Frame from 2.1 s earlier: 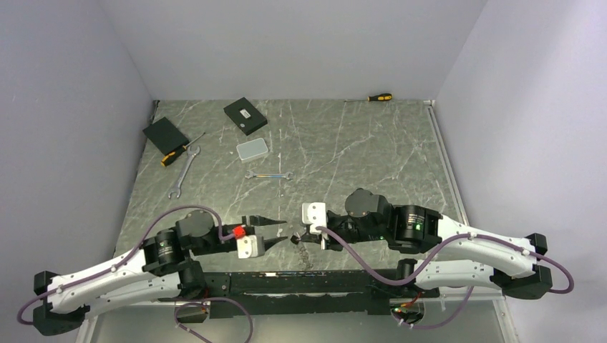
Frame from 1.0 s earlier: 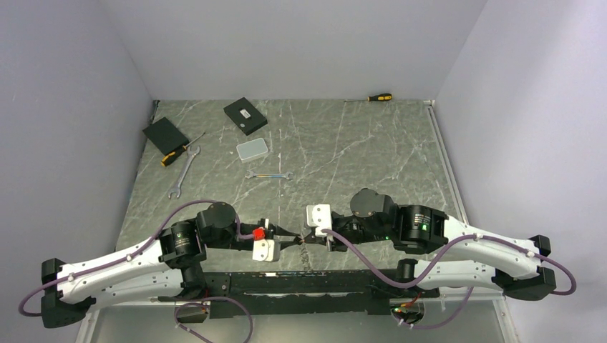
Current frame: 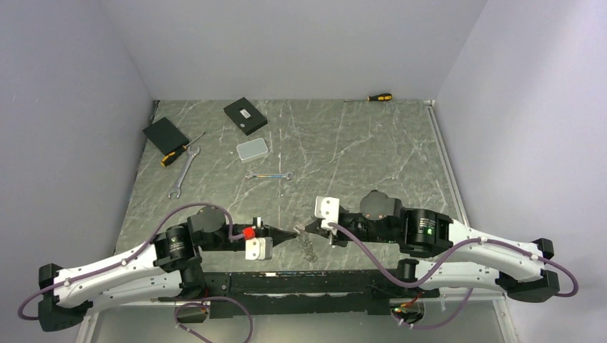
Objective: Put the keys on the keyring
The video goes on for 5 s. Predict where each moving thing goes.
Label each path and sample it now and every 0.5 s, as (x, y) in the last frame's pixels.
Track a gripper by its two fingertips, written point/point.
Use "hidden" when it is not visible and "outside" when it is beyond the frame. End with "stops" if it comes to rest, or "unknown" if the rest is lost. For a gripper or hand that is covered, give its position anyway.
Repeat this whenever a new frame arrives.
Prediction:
large metal keyring plate: (307, 243) (306, 241) (305, 238) (299, 233) (299, 233) (298, 230) (298, 228) (298, 236) (298, 237) (295, 236) (292, 235)
robot's left gripper: (297, 236)/(297, 236) (303, 232)/(303, 232) (297, 229)/(297, 232) (293, 224)/(294, 231) (295, 217)/(297, 224) (297, 213)/(299, 219) (298, 216)/(299, 217) (298, 219)/(299, 221) (298, 222)/(298, 222) (297, 219)/(297, 219) (292, 221)/(292, 221)
robot's right gripper: (306, 227)/(306, 227) (303, 217)/(303, 217) (304, 214)/(304, 213) (304, 212)/(304, 212) (301, 213)/(301, 213) (299, 215)/(299, 215) (298, 219)/(298, 218) (297, 219)/(297, 219) (298, 224)/(299, 220) (298, 227)/(302, 213) (297, 226)/(300, 213)

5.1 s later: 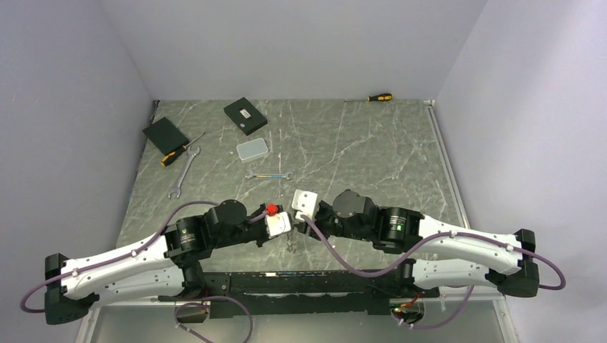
large metal keyring plate: (291, 235) (286, 232) (282, 234) (285, 227) (286, 228) (294, 229) (304, 227) (298, 225) (296, 222) (296, 224) (295, 227)
robot's left gripper: (290, 222)/(290, 222) (283, 223)/(283, 223) (280, 222)/(280, 223) (279, 210)/(282, 218) (287, 208)/(290, 215) (296, 213)/(296, 213) (300, 210)/(300, 210) (297, 213)/(297, 213) (295, 214)/(295, 214) (294, 216)/(294, 216) (290, 209)/(293, 220)
robot's right gripper: (294, 224)/(297, 213) (284, 223)/(285, 217) (282, 221)/(282, 221) (287, 213)/(287, 213) (290, 216)/(290, 216) (296, 216)/(297, 213) (300, 222)/(305, 208) (301, 218)/(304, 207) (297, 214)/(298, 210) (296, 214)/(296, 214) (302, 212)/(302, 212)

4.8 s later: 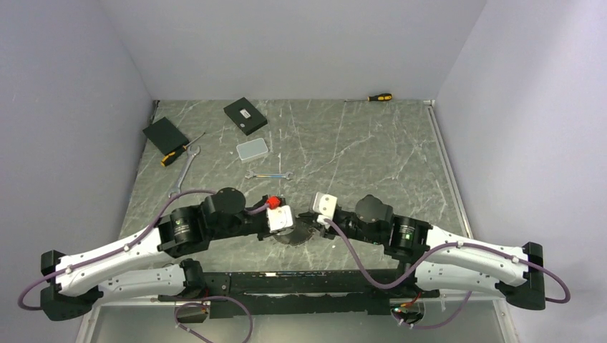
large metal keyring plate: (294, 228) (298, 224) (299, 222) (299, 220) (297, 223) (295, 225) (296, 226) (296, 226) (295, 226) (293, 224) (289, 212)
robot's left gripper: (294, 211)/(296, 221) (291, 210)/(294, 221) (300, 212)/(302, 220) (297, 207)/(302, 224) (295, 203)/(299, 217) (299, 208)/(300, 211) (298, 207)/(299, 211) (298, 207)/(300, 213) (299, 209)/(300, 212) (300, 210)/(300, 210) (300, 203)/(300, 203)
robot's right gripper: (298, 216)/(298, 215) (305, 209)/(305, 208) (306, 208)/(306, 207) (306, 206)/(307, 205) (304, 209)/(304, 208) (303, 209)/(303, 209) (306, 209)/(307, 209) (306, 209)/(306, 209) (305, 209)/(305, 209) (305, 207)/(305, 206) (307, 194)/(307, 194)

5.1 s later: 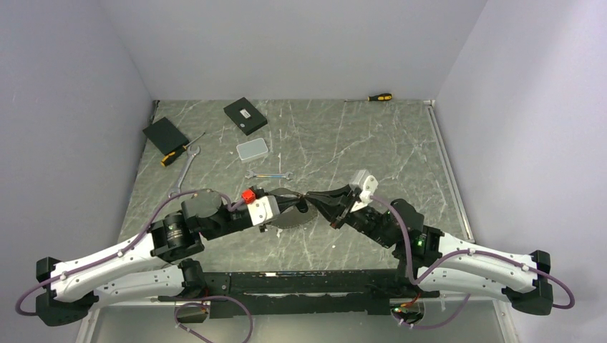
large metal keyring plate: (288, 208) (282, 188) (283, 190) (287, 209) (288, 223) (288, 225) (290, 228) (300, 225) (298, 228) (296, 232) (293, 235)
black-headed key: (302, 204) (297, 182) (295, 183) (294, 200) (292, 211) (291, 215) (288, 217) (290, 219) (291, 220) stops
robot's left gripper: (300, 201)/(300, 201) (306, 214)/(306, 214) (296, 216)/(296, 219) (284, 203)/(287, 213) (296, 204)/(297, 211) (297, 204)/(299, 212) (298, 210)/(298, 210) (295, 216)/(295, 216) (295, 221)/(295, 221) stops
robot's right gripper: (307, 192)/(307, 191) (303, 174)/(304, 174) (307, 169)/(307, 168) (307, 192)/(307, 191) (302, 202)/(302, 202) (300, 206)/(301, 206) (299, 208)/(299, 207) (301, 216)/(302, 212) (298, 220)/(300, 211) (297, 224)/(298, 218) (294, 223)/(295, 219)

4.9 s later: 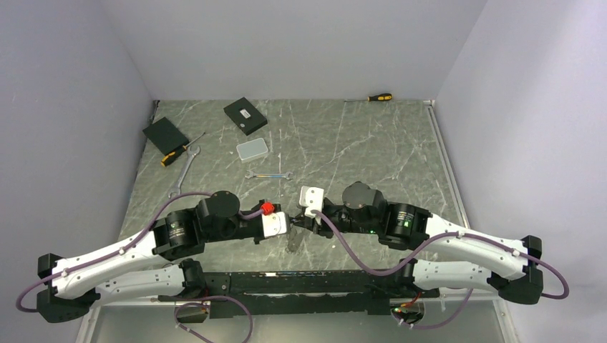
large metal keyring plate: (295, 235) (290, 233) (296, 231) (300, 235) (300, 240) (297, 242) (305, 235) (297, 240) (306, 232) (311, 221) (304, 216)
black-headed key: (295, 221) (294, 220) (295, 218) (296, 222) (296, 225) (292, 227) (293, 228) (295, 227) (300, 223) (314, 214) hidden
robot's left gripper: (294, 221)/(294, 221) (292, 219)/(292, 222) (287, 207)/(290, 220) (297, 213)/(300, 225) (305, 225)/(305, 225) (297, 228)/(297, 228) (300, 230)/(300, 230) (300, 228)/(300, 228) (294, 221)/(296, 233) (255, 195)/(275, 220) (221, 195)/(250, 204)
robot's right gripper: (294, 223)/(295, 219) (294, 221)/(294, 221) (299, 213)/(299, 212) (301, 218)/(301, 217) (303, 222)/(303, 222) (302, 223)/(302, 223) (299, 224)/(299, 224) (302, 225)/(302, 225) (307, 217)/(307, 217) (320, 199)/(320, 199) (305, 210)/(305, 210)

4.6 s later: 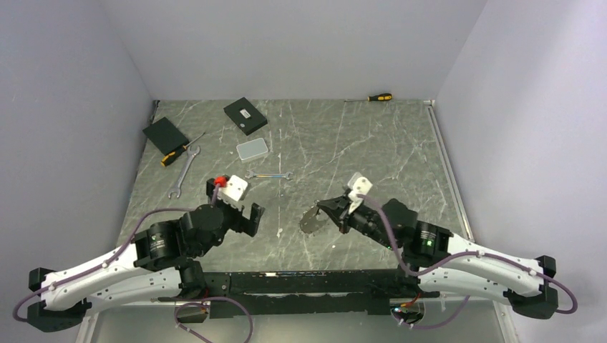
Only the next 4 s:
large metal keyring plate: (313, 218) (301, 215) (290, 212) (285, 211) (285, 211) (292, 208) (308, 203) stops
black-headed key: (318, 211) hidden hidden hidden hidden hidden (280, 192) stops
robot's left gripper: (236, 192)/(264, 208) (222, 196)/(249, 205) (227, 197)/(255, 208) (227, 197)/(256, 208) (228, 197)/(257, 209) (229, 197)/(258, 209) (229, 197)/(258, 209) (238, 195)/(266, 208) (226, 183)/(254, 189)
robot's right gripper: (318, 202)/(318, 202) (299, 205)/(299, 205) (265, 204)/(266, 203) (261, 204)/(270, 191) (283, 216)/(294, 209) (308, 204)/(322, 198) (312, 197)/(326, 189) (314, 176)/(339, 166) (336, 173)/(363, 171)

